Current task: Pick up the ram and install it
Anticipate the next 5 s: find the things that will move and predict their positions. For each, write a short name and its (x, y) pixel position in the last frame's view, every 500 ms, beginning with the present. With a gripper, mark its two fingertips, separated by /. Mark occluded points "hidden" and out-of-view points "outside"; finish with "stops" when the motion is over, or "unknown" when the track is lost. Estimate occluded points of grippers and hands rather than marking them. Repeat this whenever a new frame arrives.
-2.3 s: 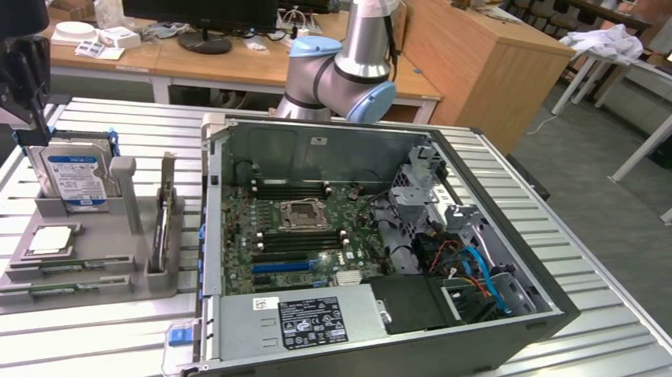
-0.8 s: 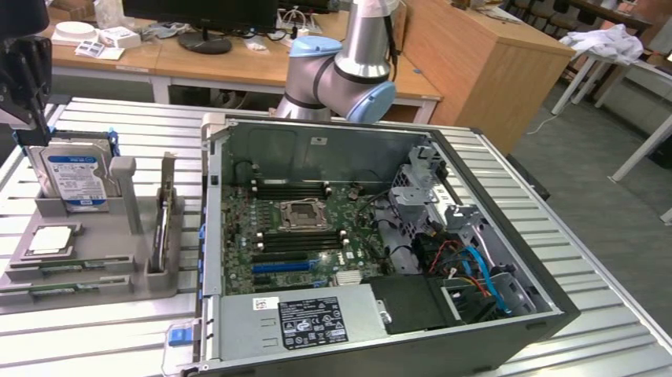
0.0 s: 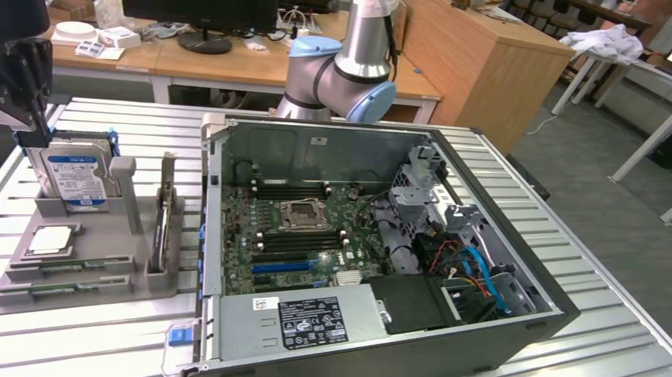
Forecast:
gripper: (40, 142)/(39, 142) (41, 146)/(41, 146) (42, 149)/(42, 150) (43, 152)/(43, 152) (44, 154)/(43, 154) (44, 154)/(43, 154) (44, 154)/(43, 154) (44, 154)/(43, 155) (46, 151)/(41, 158) stops

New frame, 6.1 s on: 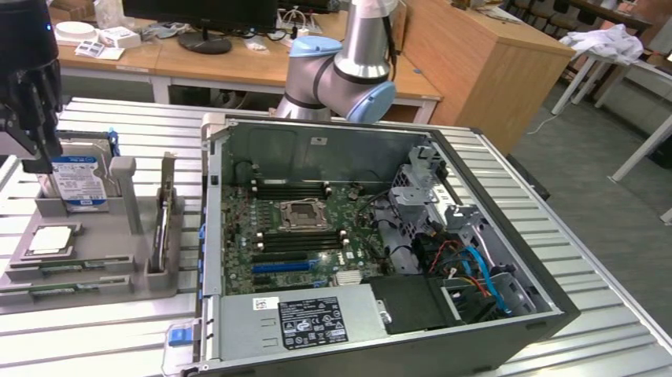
gripper: (51, 154)/(42, 169) (53, 160)/(44, 176) (54, 166)/(45, 182) (54, 172)/(46, 188) (55, 178)/(47, 194) (55, 183)/(47, 199) (56, 189)/(48, 205) (58, 194)/(50, 210) stops

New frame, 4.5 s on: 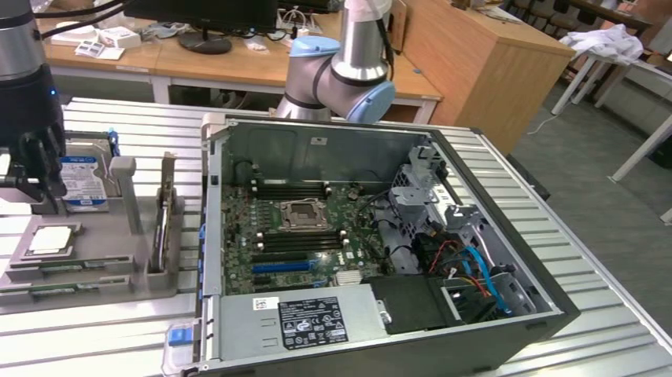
gripper: (56, 195)/(48, 211) (56, 195)/(48, 211) (55, 195)/(47, 211) (54, 197)/(46, 214) (54, 200)/(45, 216) (52, 203)/(44, 220) (51, 206)/(42, 223) (50, 209)/(41, 226) (50, 210)/(40, 228) stops

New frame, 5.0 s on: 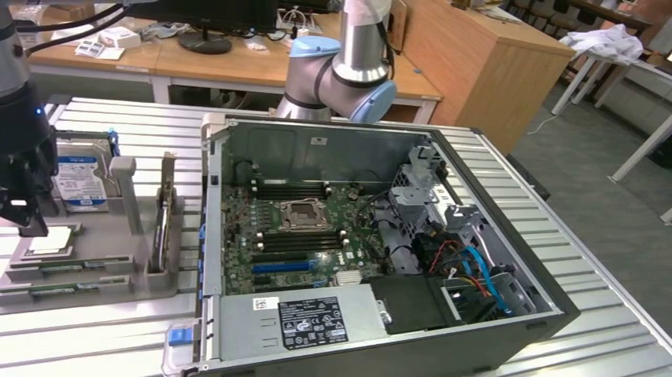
gripper: (48, 215)/(38, 232) (47, 216)/(38, 234) (48, 216)/(38, 234) (50, 220)/(40, 238) (52, 225)/(42, 243) (53, 228)/(44, 246) (54, 230)/(45, 248) (56, 233)/(47, 251) (57, 236)/(48, 254) stops

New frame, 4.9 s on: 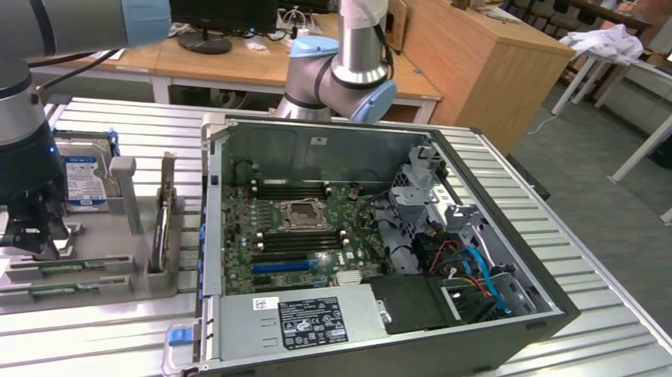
gripper: (58, 239)/(49, 256) (57, 241)/(48, 259) (56, 243)/(47, 261) (56, 243)/(48, 262) (58, 246)/(49, 264) (59, 249)/(51, 267) (60, 250)/(52, 268) (59, 251)/(51, 270) (59, 253)/(50, 271) stops

